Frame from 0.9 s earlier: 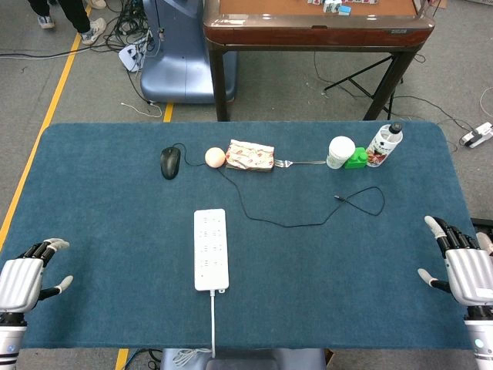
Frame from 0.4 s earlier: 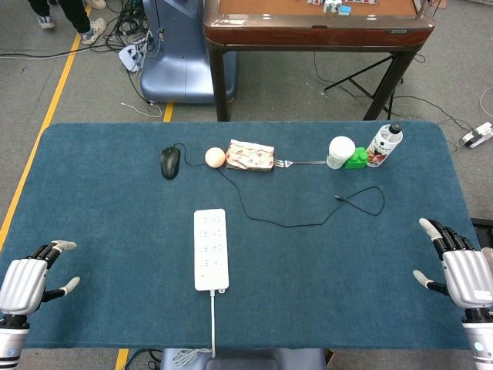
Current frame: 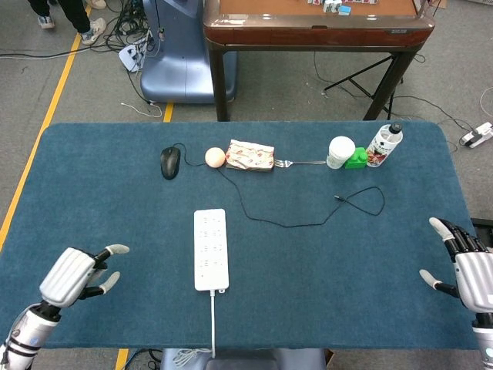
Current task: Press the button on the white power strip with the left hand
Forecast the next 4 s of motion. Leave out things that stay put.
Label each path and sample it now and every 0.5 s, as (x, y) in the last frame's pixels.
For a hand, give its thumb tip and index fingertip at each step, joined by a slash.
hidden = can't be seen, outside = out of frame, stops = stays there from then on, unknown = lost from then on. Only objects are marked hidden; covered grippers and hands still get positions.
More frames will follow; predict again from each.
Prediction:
left hand: (119, 273)/(129, 250) (164, 278)/(182, 269) (179, 281)/(197, 270) (191, 284)/(210, 272) (195, 287)/(214, 275) (194, 287)/(214, 276) (193, 286)/(212, 273) (170, 278)/(188, 260) (139, 268)/(155, 245)
right hand: (421, 271)/(431, 218) (427, 268)/(438, 216) (430, 268)/(443, 216) (431, 269)/(444, 216) (430, 269)/(443, 217) (430, 269)/(443, 216) (431, 268)/(445, 216) (431, 269)/(444, 216) (428, 270)/(439, 217)

